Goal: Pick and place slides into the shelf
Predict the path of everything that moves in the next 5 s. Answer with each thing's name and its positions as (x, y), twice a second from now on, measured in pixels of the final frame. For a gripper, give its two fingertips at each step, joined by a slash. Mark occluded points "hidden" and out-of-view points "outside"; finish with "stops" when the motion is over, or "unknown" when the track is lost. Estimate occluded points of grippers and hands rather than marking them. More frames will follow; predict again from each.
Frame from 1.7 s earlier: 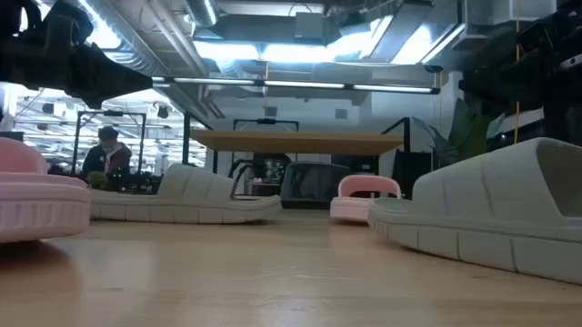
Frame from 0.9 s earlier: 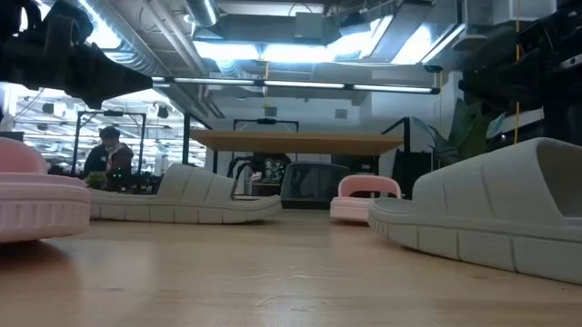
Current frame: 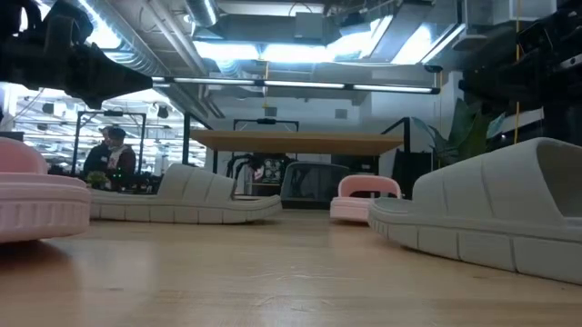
robot's left gripper: (153, 84)/(152, 82) (153, 84)/(152, 82) (153, 84)/(152, 83) (153, 84)/(152, 83) (153, 84)/(152, 83) (153, 84)/(152, 83) (152, 82)/(152, 81) (132, 54)/(132, 54) (134, 65)/(134, 65) (146, 75)/(146, 75) (149, 38)/(149, 38)
robot's right gripper: (466, 81)/(461, 84) (466, 81)/(461, 84) (466, 81)/(461, 84) (466, 81)/(461, 84) (466, 81)/(461, 84) (466, 81)/(461, 84) (466, 81)/(461, 84) (466, 81)/(461, 84) (484, 64)/(483, 64) (481, 73)/(480, 73) (479, 26)/(479, 26)

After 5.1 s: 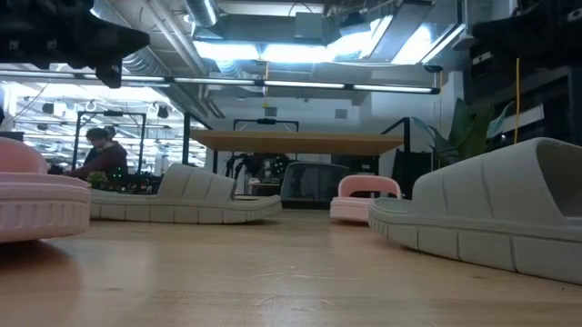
robot's left gripper: (150, 40)/(150, 40) (162, 66)/(162, 66) (187, 78)/(187, 78) (192, 87)/(192, 87) (193, 84)/(193, 84) (197, 90)/(197, 90) (200, 93)/(200, 93) (199, 95)/(199, 95) (196, 99)/(196, 99) stops
robot's right gripper: (475, 30)/(475, 30) (439, 48)/(439, 48) (412, 58)/(411, 58) (378, 85)/(378, 85) (369, 113)/(369, 113) (370, 115)/(368, 112) (372, 124)/(370, 118) (371, 176)/(370, 166) (368, 181)/(371, 171) (369, 182)/(372, 173) (370, 185)/(372, 176)

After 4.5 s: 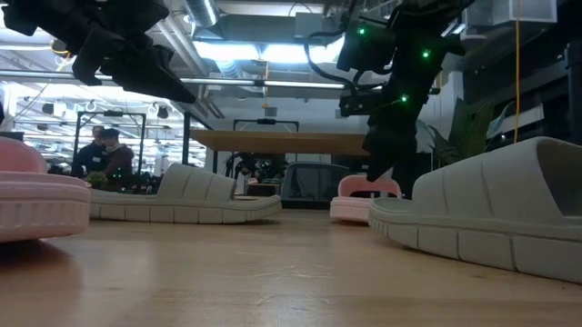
pink slide sandal: (366, 199) (366, 199) (367, 198) (368, 197) (372, 192) (377, 187) (371, 145) (351, 48) (343, 43) (348, 65) (355, 78)
robot's right gripper: (369, 182)/(372, 173) (370, 185)/(372, 176) (370, 185)/(373, 177) (371, 184)/(372, 180) (372, 183)/(372, 183) (371, 182)/(371, 181) (359, 134)/(360, 134) (341, 38)/(341, 38) (342, 33)/(342, 32) (350, 52)/(350, 51) (355, 69)/(355, 69)

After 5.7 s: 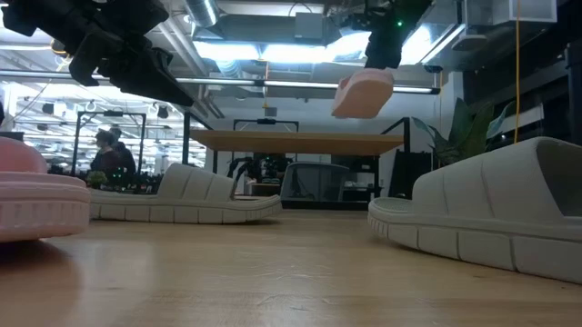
pink slide sandal: (363, 94) (363, 94) (364, 105) (365, 112) (367, 118) (367, 122) (366, 121) (365, 124) stops
robot's right gripper: (362, 82)/(362, 82) (362, 83)/(362, 83) (362, 95)/(362, 95) (358, 107)/(358, 107) (363, 111)/(363, 111) (364, 112)/(364, 112) (362, 110)/(362, 110) (363, 116)/(363, 116) stops

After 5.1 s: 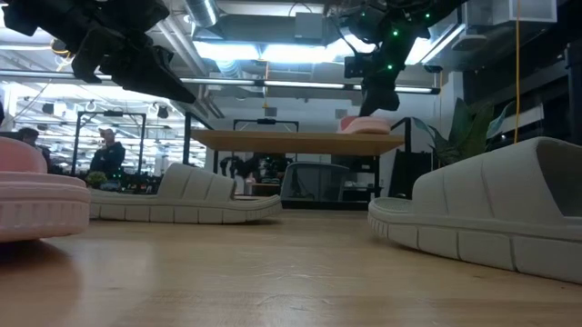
robot's right gripper: (362, 120)/(362, 120) (362, 121)/(362, 120) (361, 122)/(361, 117) (354, 100)/(355, 94) (353, 97)/(355, 95) (349, 93)/(350, 94) (344, 73)/(345, 74) (347, 71)/(348, 72) (345, 87)/(345, 90) (338, 93)/(339, 95) (339, 76)/(337, 80)

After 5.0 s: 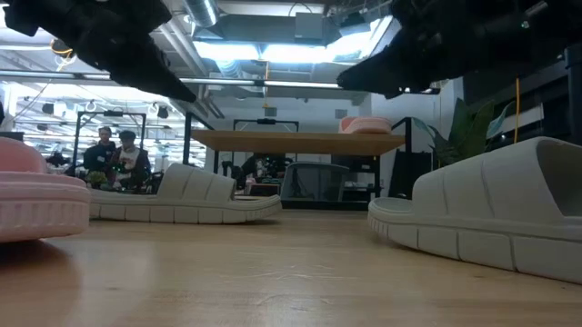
robot's left gripper: (195, 98)/(195, 98) (160, 10)/(160, 10) outside outside outside outside outside outside outside outside outside
robot's right gripper: (339, 76)/(337, 80) (349, 37)/(342, 44) (343, 39)/(338, 45) (343, 42)/(338, 48) (351, 32)/(347, 38) (359, 27)/(355, 34) (359, 28)/(355, 34) (360, 33)/(356, 39) stops

